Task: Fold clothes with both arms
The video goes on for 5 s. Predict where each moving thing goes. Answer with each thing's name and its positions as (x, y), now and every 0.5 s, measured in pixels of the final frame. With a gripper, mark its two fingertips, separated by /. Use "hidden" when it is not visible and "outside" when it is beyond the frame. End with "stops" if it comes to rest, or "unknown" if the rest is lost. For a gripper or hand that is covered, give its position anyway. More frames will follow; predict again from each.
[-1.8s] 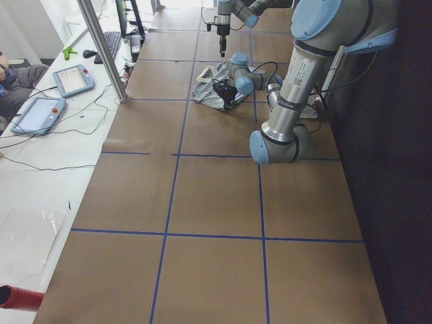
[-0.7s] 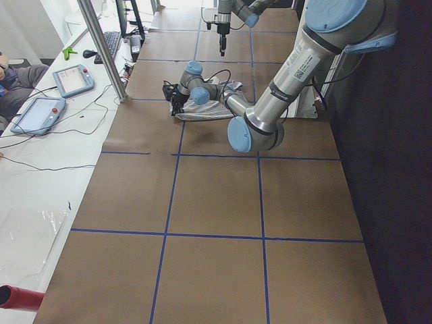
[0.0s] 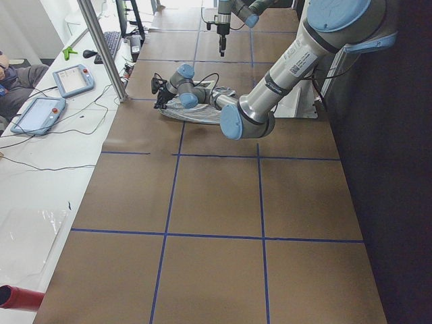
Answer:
robot's left gripper: (157, 109)/(157, 108) (153, 110)/(153, 110) (152, 112)/(152, 112) (148, 113)/(148, 102) (155, 115)/(156, 101) (168, 116)/(169, 102) (176, 120)/(177, 106) stops
robot's right gripper: (223, 57)/(221, 54) (222, 57)/(221, 54) (222, 57)/(221, 54) (221, 58)/(220, 54) (216, 65)/(215, 59) (216, 77)/(213, 70) (224, 91)/(218, 83) (232, 96)/(223, 87) (233, 99)/(225, 91) stops

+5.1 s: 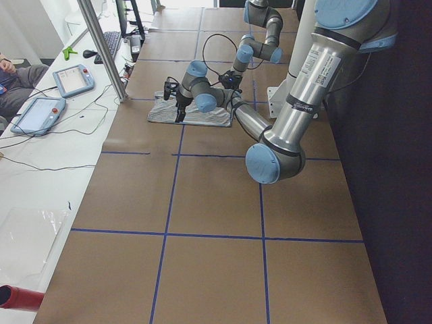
striped shirt: (191, 109) (191, 109) (191, 109) (193, 106) (195, 103) stops
robot's right gripper: (231, 100)/(225, 93) (231, 98)/(226, 94) (229, 94)/(228, 93) (225, 91)/(224, 91) (221, 80)/(220, 79) (234, 77)/(234, 76) (227, 80)/(227, 73) (200, 83)/(200, 74) (189, 89)/(189, 79) (191, 91)/(189, 81) (192, 92)/(190, 81)

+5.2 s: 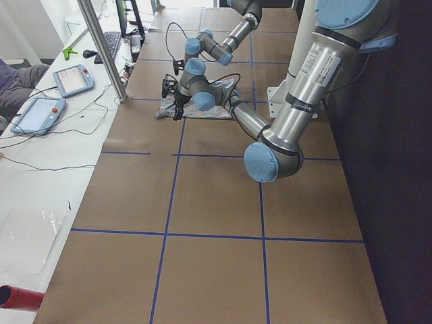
striped shirt: (197, 101) (194, 95) (192, 92) stops
robot's left gripper: (175, 120)/(176, 106) (175, 118)/(175, 104) (175, 116)/(176, 102) (175, 116)/(176, 102) (175, 113)/(176, 99) (175, 112)/(176, 98) (175, 112)/(176, 98) (175, 111)/(176, 97) (171, 109)/(172, 95) (186, 106)/(187, 92) (213, 107)/(210, 94)
robot's right gripper: (191, 91)/(189, 80) (187, 81)/(184, 71) (180, 69)/(176, 59) (175, 75)/(172, 65) (174, 84)/(170, 74) (174, 85)/(171, 74) (170, 77)/(166, 66) (164, 65)/(161, 54) (164, 60)/(162, 52) (168, 57)/(168, 51) (170, 56)/(171, 50)

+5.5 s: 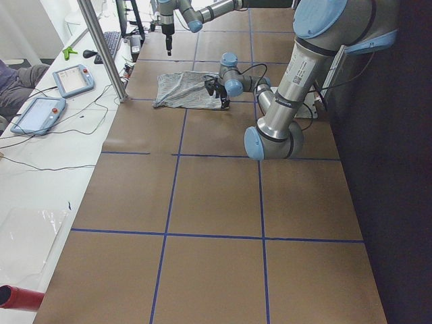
robot's left gripper: (223, 109)/(218, 99) (227, 111)/(222, 102) (227, 110)/(223, 103) (225, 107)/(224, 106) (228, 105)/(227, 104) stops
robot's right gripper: (171, 57)/(171, 50) (171, 57)/(172, 51) (171, 57)/(172, 51) (172, 57)/(172, 51) (179, 62)/(182, 56) (202, 76)/(209, 70) (221, 82)/(229, 76) (227, 88)/(236, 82) (224, 90)/(232, 84) (224, 90)/(231, 85) (226, 89)/(227, 88)

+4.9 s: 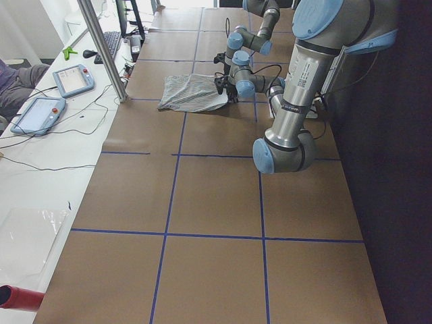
striped shirt: (194, 93) (199, 94) (204, 94) (204, 96) (197, 98) (194, 99) stops
robot's left gripper: (229, 104)/(229, 104) (230, 102)/(230, 101) (243, 99)/(243, 98) (242, 91)/(242, 90) (215, 88)/(215, 87) (198, 98)/(198, 97) (167, 108)/(163, 100) (152, 116)/(146, 101) (148, 124)/(142, 108) (147, 127)/(141, 111) (147, 128)/(141, 112)
robot's right gripper: (226, 89)/(228, 87) (226, 87)/(226, 87) (233, 82)/(234, 82) (230, 82)/(230, 82) (201, 77)/(201, 77) (186, 85)/(187, 85) (169, 86)/(173, 82) (163, 78)/(168, 72) (177, 81)/(180, 72) (189, 90)/(189, 79) (185, 93)/(185, 82)

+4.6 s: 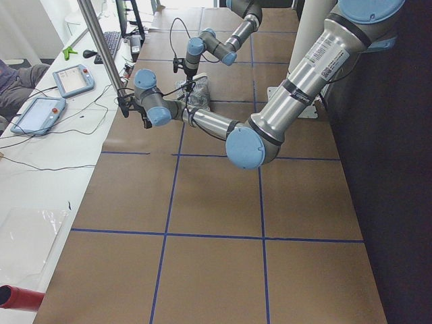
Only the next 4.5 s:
robot's left gripper: (147, 127)/(141, 111) (147, 128)/(141, 112) (147, 127)/(141, 111) (147, 127)/(141, 111) (148, 132)/(144, 115) (130, 156)/(133, 137) (115, 197)/(126, 177) (129, 245)/(144, 221) (161, 266)/(174, 240) (173, 260)/(183, 235)
robot's right gripper: (188, 91)/(189, 79) (183, 93)/(183, 81) (174, 86)/(173, 74) (165, 74)/(163, 63) (163, 64)/(161, 54) (174, 39)/(171, 30) (195, 13)/(192, 5) (211, 2)/outside (215, 3)/outside (217, 4)/outside

